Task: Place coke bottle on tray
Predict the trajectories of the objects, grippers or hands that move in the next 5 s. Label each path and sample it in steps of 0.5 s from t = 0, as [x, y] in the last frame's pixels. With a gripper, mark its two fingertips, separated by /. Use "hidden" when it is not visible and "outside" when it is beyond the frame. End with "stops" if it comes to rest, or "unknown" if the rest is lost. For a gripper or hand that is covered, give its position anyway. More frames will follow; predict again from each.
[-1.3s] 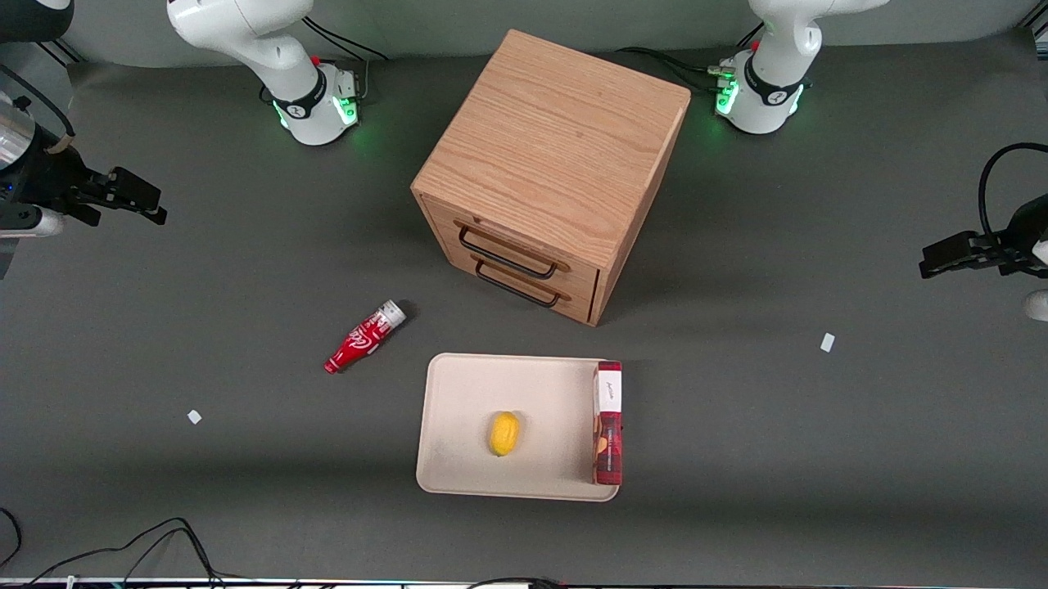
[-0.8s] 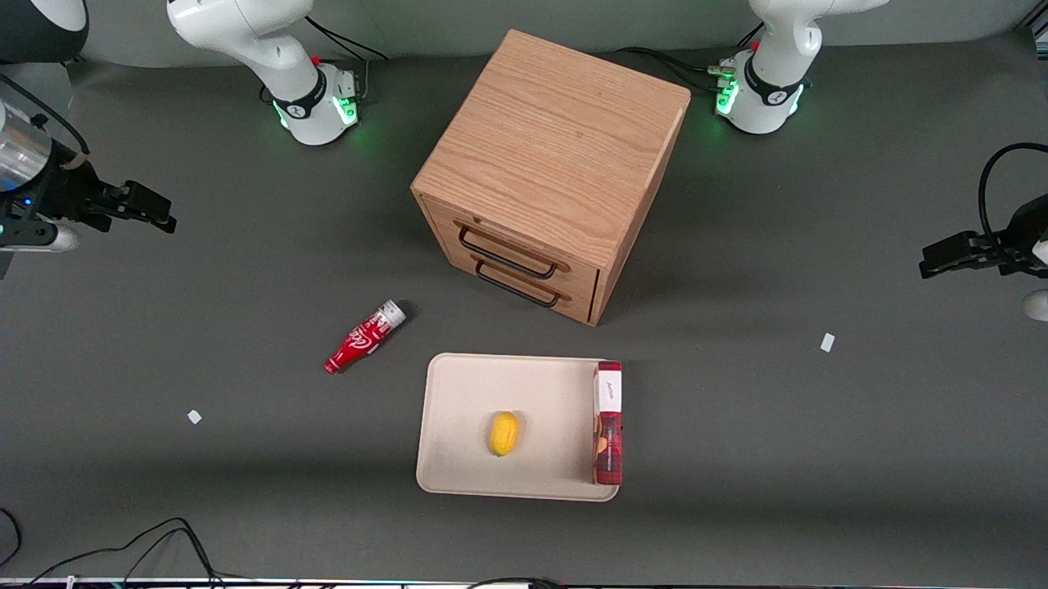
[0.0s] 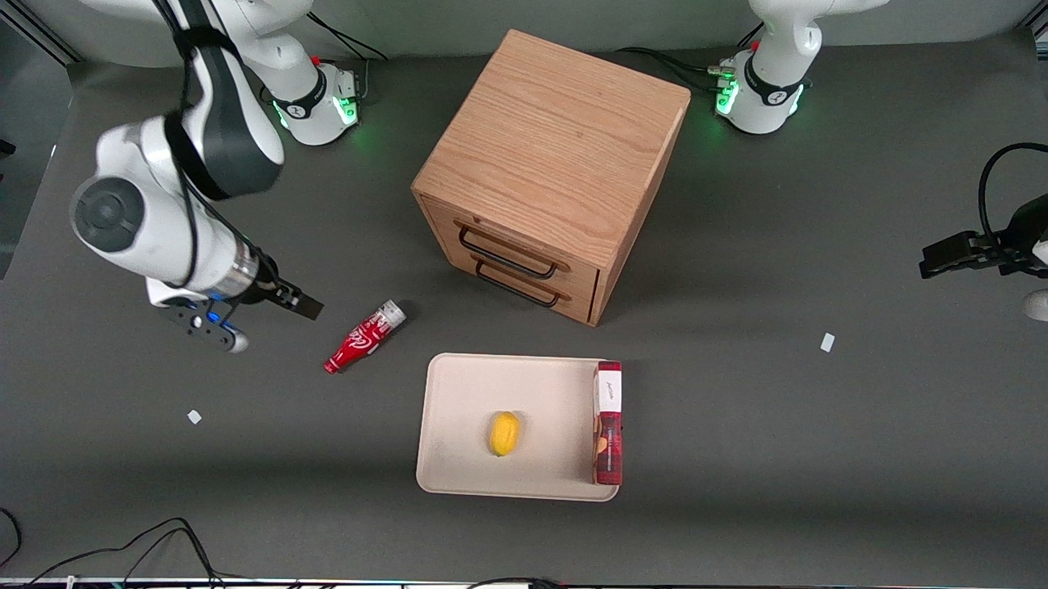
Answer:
red coke bottle: [367, 335] [367, 335] [367, 335] [367, 335] [368, 337] [358, 341] [343, 345] [368, 377] [408, 421] [437, 435] [443, 437]
gripper: [275, 286]/[318, 310] [333, 308]/[365, 338] [356, 317]/[384, 346] [361, 320]/[387, 347] [367, 326]/[383, 343] [366, 329]/[381, 345] [337, 333]/[359, 347] [349, 355]/[378, 365] [400, 418]/[430, 418] [425, 424]/[452, 422] [433, 429]/[459, 427]

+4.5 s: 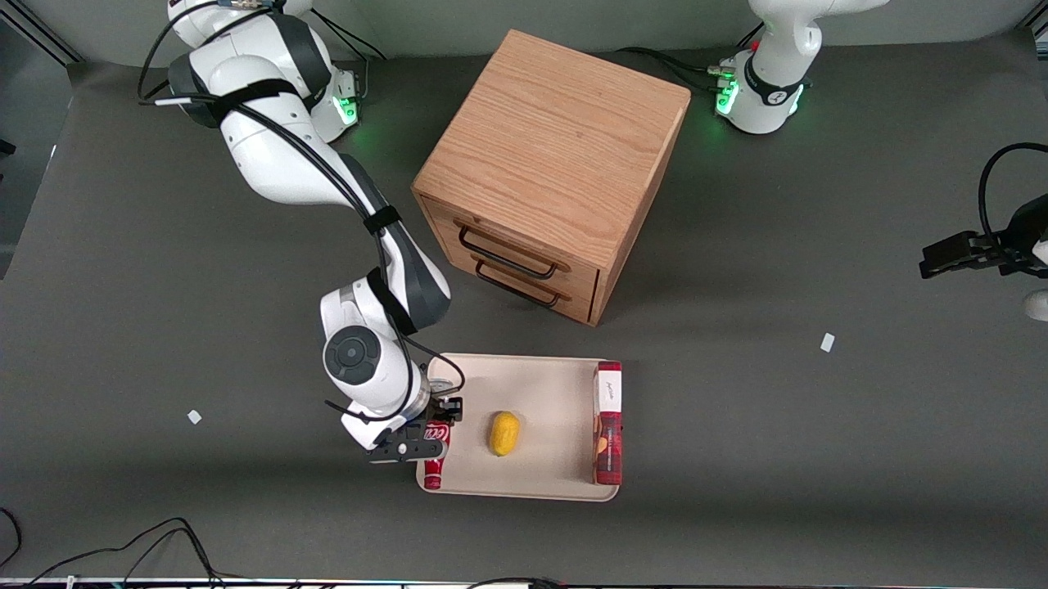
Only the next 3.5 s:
gripper: [425, 424]/[452, 422] [433, 429]/[459, 427] [427, 433]/[470, 431] [426, 434]/[470, 431] [394, 435]/[441, 435] [287, 372]/[334, 376] [183, 279]/[232, 284] [149, 231]/[202, 234]

